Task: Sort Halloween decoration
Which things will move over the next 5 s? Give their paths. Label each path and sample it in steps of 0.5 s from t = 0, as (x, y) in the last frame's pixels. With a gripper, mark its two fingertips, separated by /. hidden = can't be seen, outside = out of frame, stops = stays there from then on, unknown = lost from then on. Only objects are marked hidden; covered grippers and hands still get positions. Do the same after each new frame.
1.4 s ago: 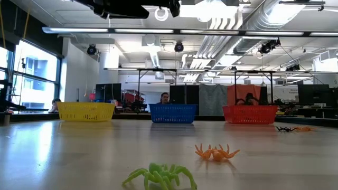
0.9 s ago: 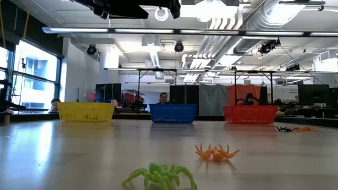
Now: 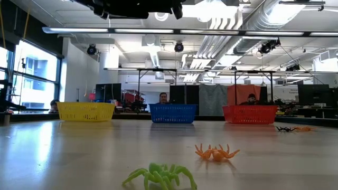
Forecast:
black toy spider: hidden hidden hidden (149, 129) (149, 129) (151, 129) (151, 123) (144, 96) (137, 71) (134, 52) (133, 46)
robot's left gripper: (148, 14)/(148, 14) (149, 15)/(149, 15) (130, 42)/(130, 42) (112, 71)/(110, 71) (108, 76)/(102, 75) (100, 83)/(93, 84) (96, 86)/(89, 87) (103, 81)/(98, 82) (128, 57)/(127, 56) (131, 52)/(132, 51) (135, 47)/(135, 45)
robot's right gripper: (132, 4)/(137, 11) outside/(135, 9) (157, 42)/(162, 48) (167, 83)/(172, 90) (147, 114)/(153, 121) (148, 133)/(155, 137) (157, 140)/(157, 140) (148, 95)/(148, 95) (135, 67)/(135, 67) (130, 43)/(130, 43) (129, 40)/(129, 40)

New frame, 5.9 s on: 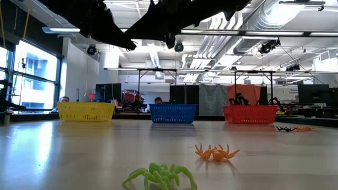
black toy spider: (131, 46) (121, 49) (111, 53) (101, 63) (92, 75) (92, 81) hidden hidden hidden hidden hidden
robot's left gripper: (135, 47)/(135, 47) (135, 47)/(135, 47) (121, 53)/(121, 53) (94, 57)/(94, 57) (93, 76)/(94, 76) (91, 81)/(94, 82) (66, 89)/(66, 82) outside outside outside outside
robot's right gripper: (127, 35)/(127, 35) (126, 31)/(128, 37) (171, 26)/(173, 35) (201, 44)/(204, 52) stops

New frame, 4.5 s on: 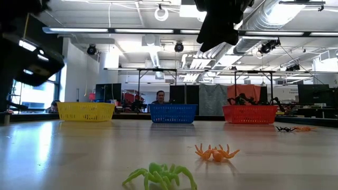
black toy spider: hidden hidden hidden hidden hidden (80, 47) (84, 63) (91, 84) (96, 94) hidden hidden
robot's left gripper: outside outside outside outside outside (34, 47)/(33, 46) (90, 64)/(90, 64) (95, 91)/(95, 91) (97, 101)/(97, 101) (95, 106)/(96, 106) (94, 105)/(98, 106)

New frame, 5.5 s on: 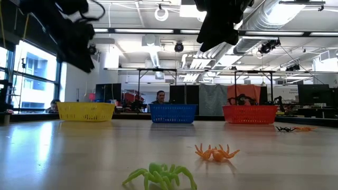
robot's left gripper: (90, 71)/(93, 68) (58, 24)/(52, 7) outside outside outside outside outside outside outside outside outside

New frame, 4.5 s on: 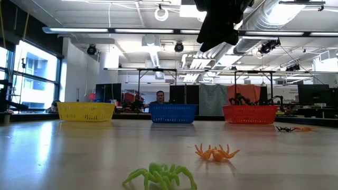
black toy spider: hidden hidden hidden hidden (83, 55) (94, 68) (96, 76) (94, 84) (91, 96) hidden hidden
robot's left gripper: outside outside outside (5, 45)/(5, 45) (100, 46)/(100, 46) (95, 67)/(95, 67) (99, 75)/(99, 75) (98, 77)/(98, 77) (93, 94)/(93, 94) (91, 100)/(91, 100) (91, 100)/(95, 100)

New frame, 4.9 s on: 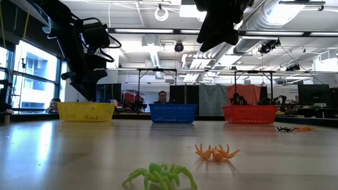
robot's left gripper: (91, 99)/(95, 100) (105, 90)/(110, 89) (114, 53)/(119, 50) (82, 27)/(85, 18) outside outside outside outside outside outside outside

